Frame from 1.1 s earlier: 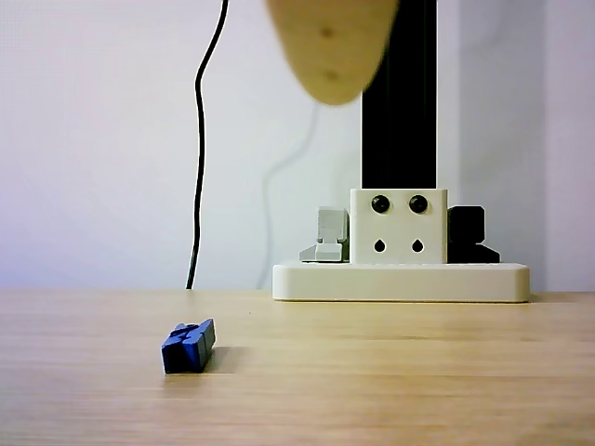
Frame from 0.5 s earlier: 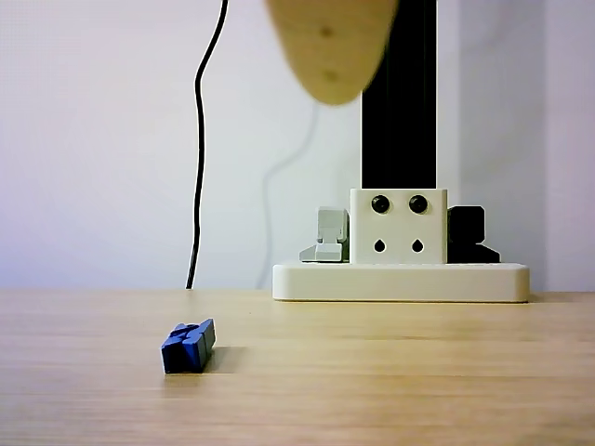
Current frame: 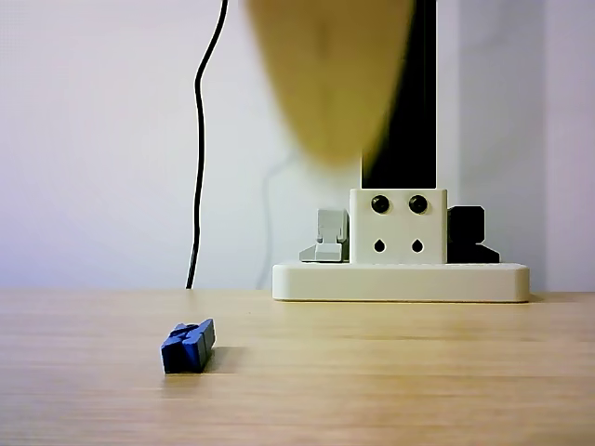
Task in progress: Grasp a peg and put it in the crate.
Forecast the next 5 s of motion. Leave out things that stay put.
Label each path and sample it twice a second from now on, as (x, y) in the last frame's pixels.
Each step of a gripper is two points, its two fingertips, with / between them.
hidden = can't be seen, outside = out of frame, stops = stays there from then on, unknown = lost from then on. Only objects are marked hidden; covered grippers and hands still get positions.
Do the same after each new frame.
blue clothes peg: (189, 347) (189, 347) (212, 346) (305, 343) (305, 343) (305, 343) (305, 343) (320, 322) (343, 181) (343, 46) (345, 115)
gripper: (337, 164)/(337, 169) (352, 112)/(352, 116) (376, 28)/(384, 32) (338, 106)/(378, 115) (298, 178)/(374, 192) (259, 251)/(369, 270) (243, 319)/(367, 341) (274, 325)/(369, 339) (319, 191)/(369, 198) (318, 55)/(369, 67) (320, 125)/(369, 142)

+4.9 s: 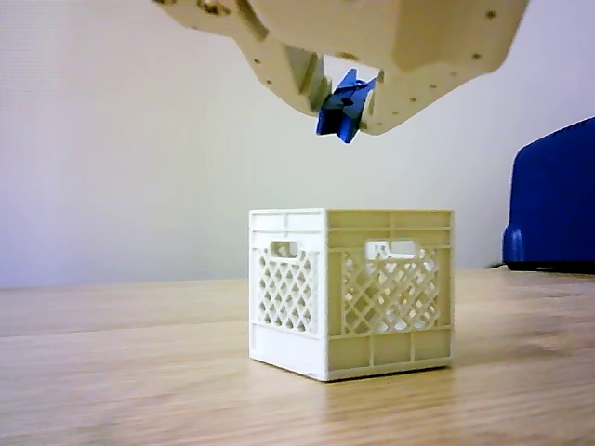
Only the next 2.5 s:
blue clothes peg: (345, 106) (344, 153) (340, 201) (354, 236) hidden hidden
gripper: (320, 116)/(369, 133) (319, 162)/(368, 179) (314, 196)/(374, 210) (332, 197)/(374, 210) outside outside

